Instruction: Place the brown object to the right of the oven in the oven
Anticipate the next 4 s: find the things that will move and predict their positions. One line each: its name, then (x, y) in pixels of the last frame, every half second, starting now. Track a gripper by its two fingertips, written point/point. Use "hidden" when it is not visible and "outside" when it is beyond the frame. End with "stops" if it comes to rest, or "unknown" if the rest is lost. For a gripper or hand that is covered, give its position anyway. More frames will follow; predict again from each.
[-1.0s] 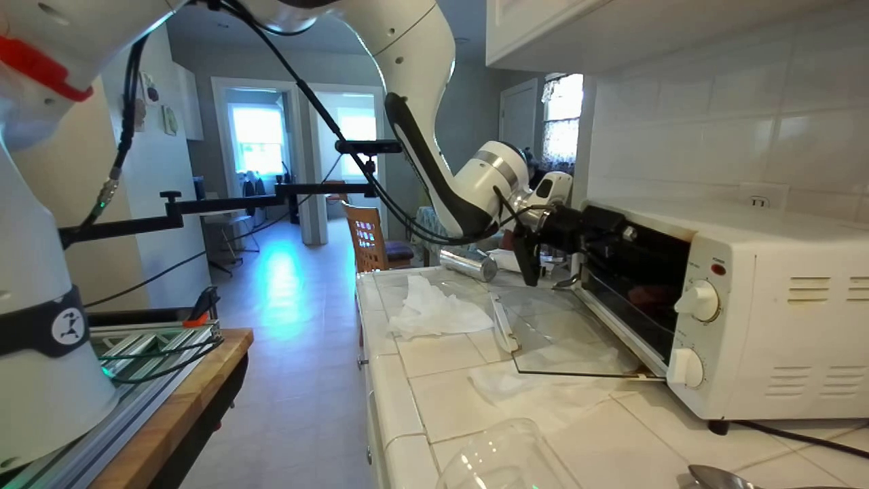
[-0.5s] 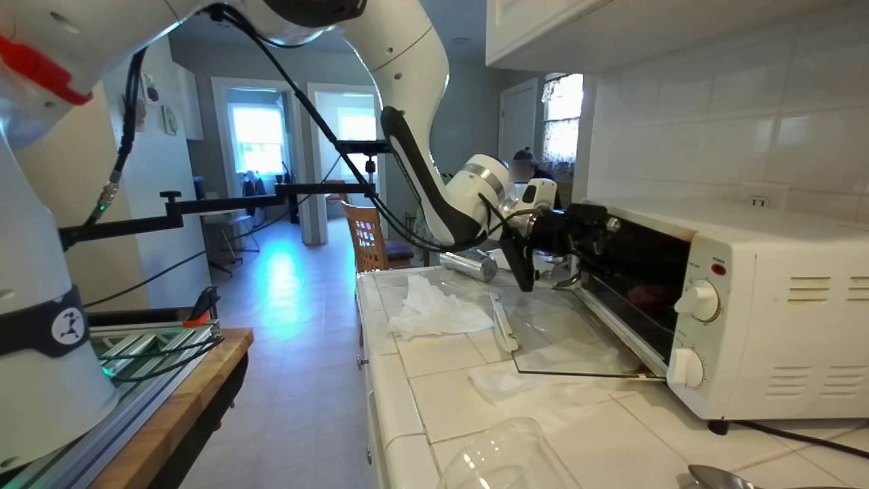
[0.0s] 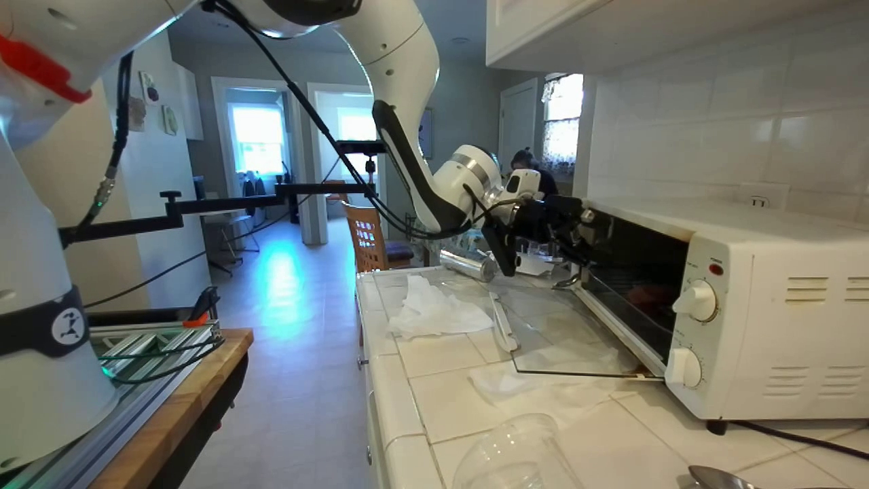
gripper: (608, 224)/(612, 257) (583, 218)/(587, 249) (569, 211)/(567, 238) (560, 224)/(551, 241) (553, 225)/(542, 236) (514, 223)/(509, 216) (460, 238)/(471, 226) (449, 204)/(462, 199) (450, 206)/(457, 196)

